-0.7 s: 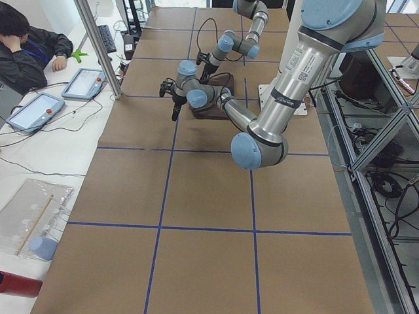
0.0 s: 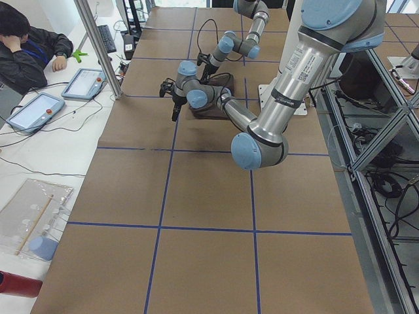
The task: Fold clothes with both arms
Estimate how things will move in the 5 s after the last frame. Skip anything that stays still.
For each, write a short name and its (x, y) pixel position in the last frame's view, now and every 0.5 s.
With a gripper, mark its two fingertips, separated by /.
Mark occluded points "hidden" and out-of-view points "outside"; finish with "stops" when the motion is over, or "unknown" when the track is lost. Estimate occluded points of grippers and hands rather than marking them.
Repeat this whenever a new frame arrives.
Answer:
robot's left gripper: (174, 121)/(178, 109) (174, 121)/(178, 109) (174, 121)/(178, 109) (174, 120)/(178, 109) (185, 118)/(187, 105) (192, 119)/(193, 107) (193, 124)/(193, 113) (191, 125)/(192, 114) (187, 120)/(189, 108) (187, 124)/(191, 112) (180, 146)/(187, 133)
robot's right gripper: (200, 86)/(201, 82) (199, 83)/(199, 83) (196, 81)/(196, 81) (193, 82)/(193, 78) (188, 75)/(188, 66) (187, 73)/(188, 64) (188, 73)/(188, 64) (188, 73)/(188, 64) (188, 71)/(189, 63) (190, 51)/(190, 43) (193, 24)/(192, 17)

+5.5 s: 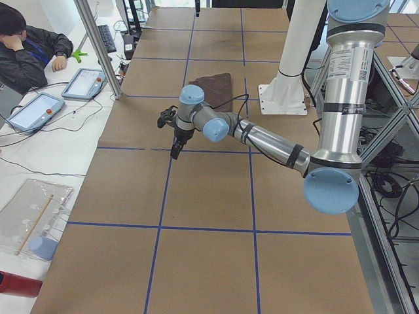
robot's left gripper: (175, 181)/(182, 164) (181, 212)/(186, 190) (191, 224)/(194, 201) (201, 226)/(202, 203) (202, 226)/(203, 203) (200, 228)/(202, 205) (197, 236)/(200, 212) (193, 234)/(196, 210) (190, 236)/(194, 212) (192, 238)/(196, 214) (194, 239)/(197, 214)
robot's right gripper: (202, 13)/(202, 7) (208, 7)/(209, 1) (216, 8)/(217, 2) stops

